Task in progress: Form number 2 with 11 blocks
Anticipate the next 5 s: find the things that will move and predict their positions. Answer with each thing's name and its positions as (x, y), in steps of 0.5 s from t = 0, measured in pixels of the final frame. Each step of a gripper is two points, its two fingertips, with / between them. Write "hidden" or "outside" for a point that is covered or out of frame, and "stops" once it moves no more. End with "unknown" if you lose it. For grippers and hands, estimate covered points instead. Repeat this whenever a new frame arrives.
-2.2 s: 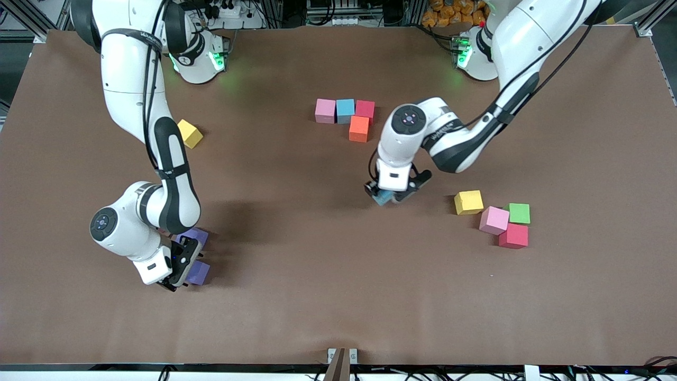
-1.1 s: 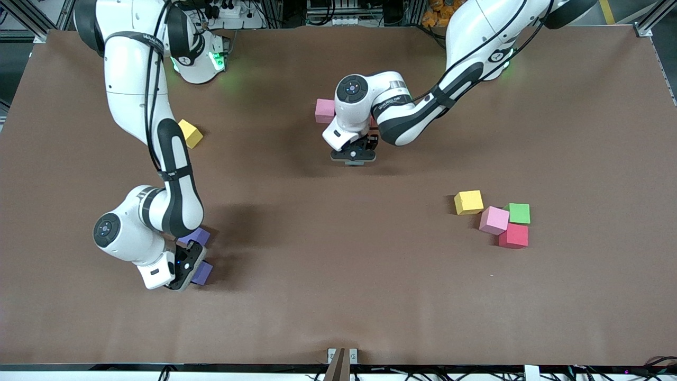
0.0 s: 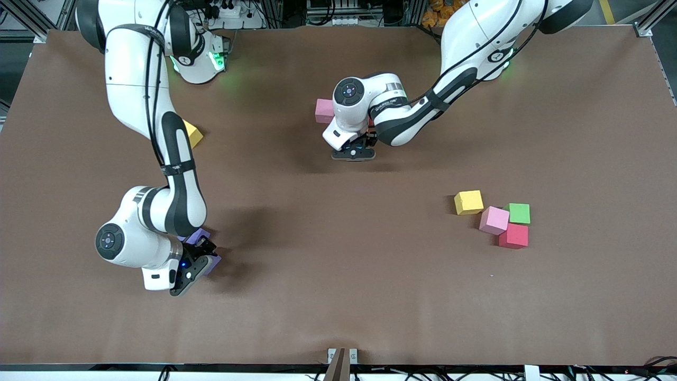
purple block: (208, 261) (223, 255) (254, 229) (281, 202) (303, 178) (306, 170) (318, 165) (329, 159) (335, 153) (338, 151) (340, 149)
robot's left gripper: (347, 148)/(363, 147) (350, 146)/(365, 146) (350, 147)/(367, 146) (347, 148)/(372, 143) (353, 151)/(379, 145) (363, 159)/(391, 152) (396, 177)/(426, 172) (438, 191)/(469, 187) (466, 190)/(496, 190) (471, 191)/(501, 192) (463, 192)/(492, 188)
robot's right gripper: (200, 269)/(214, 255) (218, 258)/(231, 244) (250, 237)/(261, 221) (277, 211)/(283, 193) (301, 186)/(303, 168) (307, 178)/(308, 161) (319, 173)/(321, 156) (331, 166)/(332, 150) (336, 161)/(337, 145) stops

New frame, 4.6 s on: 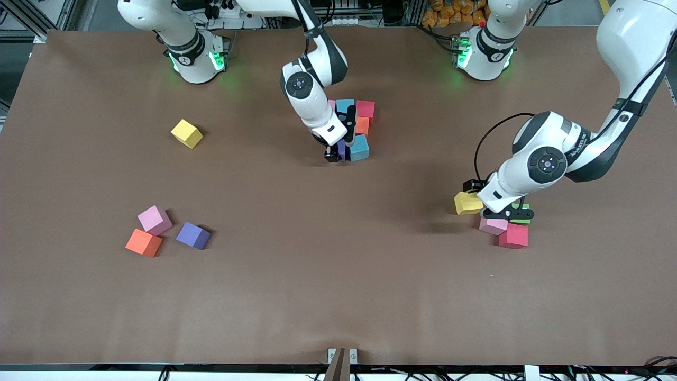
yellow block: (469, 202) (469, 202) (469, 202) (469, 202) (469, 202) (468, 203) (467, 203) (466, 204) (439, 197) (386, 182) (350, 165)
robot's left gripper: (470, 191)/(500, 191) (463, 193)/(492, 188) (458, 197)/(486, 191) (459, 201)/(486, 194) (462, 205)/(488, 198) (460, 205)/(486, 198) (462, 206)/(483, 200) (463, 207)/(480, 202) (434, 201)/(449, 193) (384, 188)/(398, 176) (346, 170)/(356, 155)
robot's right gripper: (339, 159)/(340, 144) (341, 158)/(343, 143) (342, 157)/(344, 142) (341, 159)/(344, 139) (341, 160)/(345, 138) (341, 161)/(345, 137) (339, 158)/(344, 133) (330, 159)/(337, 133) (274, 192)/(288, 166) (215, 216)/(234, 191) (185, 224)/(205, 201)

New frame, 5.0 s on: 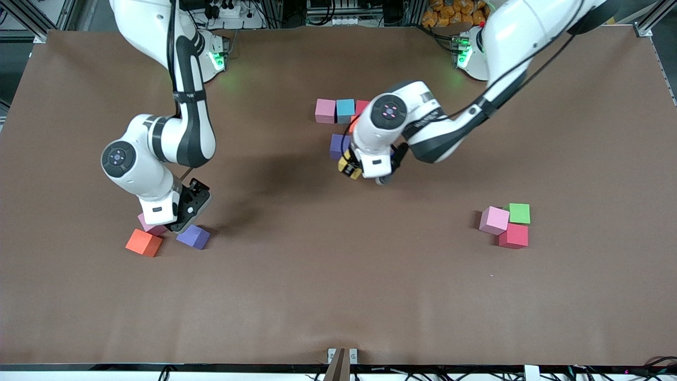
purple block: (193, 236) (193, 236) (193, 236) (195, 237) (195, 237) (196, 238) (200, 237) (208, 233) (222, 226) (235, 218) (254, 204)
yellow block: (351, 165) (329, 156) (319, 150) (314, 144) (313, 142) (316, 140) (319, 144) stops
robot's left gripper: (347, 170)/(357, 155) (328, 162)/(331, 146) (316, 156)/(316, 139) (313, 152)/(314, 135) (312, 149)/(312, 133) (315, 147)/(316, 131) (319, 151)/(319, 136) (319, 151)/(320, 136) (322, 153)/(323, 138) (320, 153)/(322, 129) (317, 153)/(319, 129)
robot's right gripper: (185, 224)/(205, 201) (182, 239)/(201, 215) (183, 246)/(201, 221) (183, 248)/(201, 224) (184, 249)/(202, 225) (189, 246)/(200, 231) (194, 244)/(203, 230) (202, 239)/(212, 226) (215, 233)/(226, 220) (224, 224)/(236, 213) (245, 207)/(260, 201)

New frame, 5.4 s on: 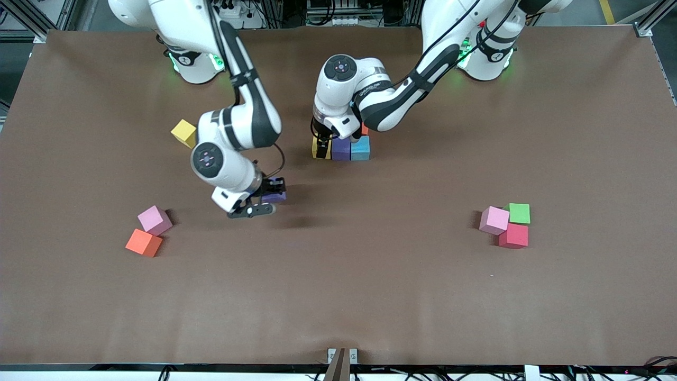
purple block: (274, 192) (293, 183) (308, 172) (317, 165) stops
robot's left gripper: (319, 155)/(321, 131) (330, 171)/(332, 146) (351, 193)/(357, 168) (383, 209)/(395, 184) (438, 223)/(445, 195) (477, 223)/(479, 194) (490, 222)/(494, 194) (493, 225)/(498, 197) (493, 228)/(500, 200) stops
robot's right gripper: (264, 194)/(280, 191) (283, 182)/(299, 182) (301, 170)/(317, 171) (308, 163)/(323, 165) (309, 165)/(323, 167) (309, 165)/(324, 168) (311, 164)/(325, 167) (310, 164)/(327, 167) (302, 165)/(328, 170) (282, 178)/(309, 184) (242, 197)/(269, 195)

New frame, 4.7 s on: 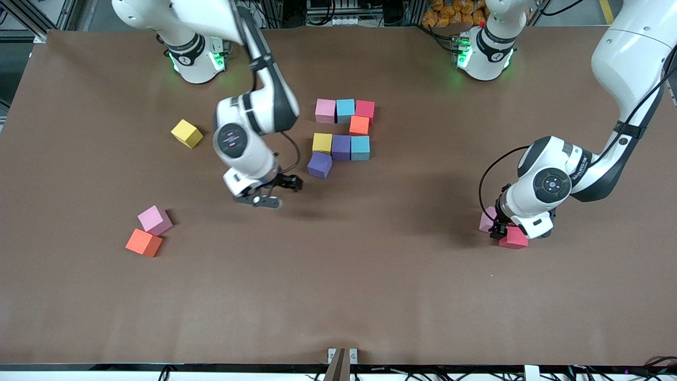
light pink block: (494, 220) (494, 220) (493, 220) (487, 220) (463, 218) (420, 210) (370, 201) (348, 195) (337, 192) (327, 195) (315, 193)
robot's left gripper: (493, 230)/(499, 203) (491, 231)/(498, 205) (489, 231)/(496, 208) (487, 228)/(492, 212) (459, 224)/(464, 208) (414, 216)/(423, 201) (362, 200)/(376, 190) (337, 189)/(355, 187) (328, 186)/(346, 189) (318, 186)/(336, 191) (307, 186)/(325, 191)
robot's right gripper: (269, 184)/(296, 188) (224, 205)/(252, 199) (184, 213)/(210, 199) (149, 222)/(175, 205) (130, 220)/(156, 205) (130, 227)/(156, 213) (135, 227)/(159, 215) (140, 229)/(165, 220) (140, 227)/(165, 219) (146, 225)/(165, 219) (155, 226)/(170, 220)

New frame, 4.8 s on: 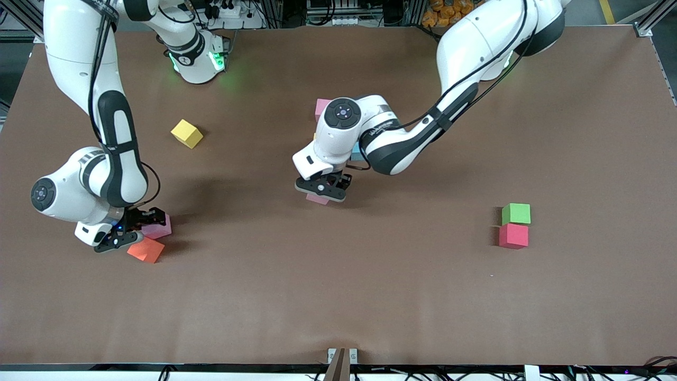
mauve pink block: (156, 224) (172, 222) (185, 222) (191, 222) stops
robot's left gripper: (312, 185)/(329, 190) (302, 185)/(319, 190) (298, 186)/(315, 191) (298, 184)/(315, 188) (301, 182)/(318, 185) (305, 183)/(321, 186) (306, 181)/(322, 184) (309, 180)/(325, 183) (309, 180)/(329, 183) stops
robot's right gripper: (149, 228)/(164, 222) (166, 225)/(181, 219) (180, 225)/(195, 220) (183, 224)/(199, 219) (185, 223)/(201, 219) (185, 223)/(201, 219) (185, 223)/(201, 219) (187, 222)/(203, 218) (187, 222)/(203, 218) (187, 222)/(203, 218) (187, 228)/(203, 222)

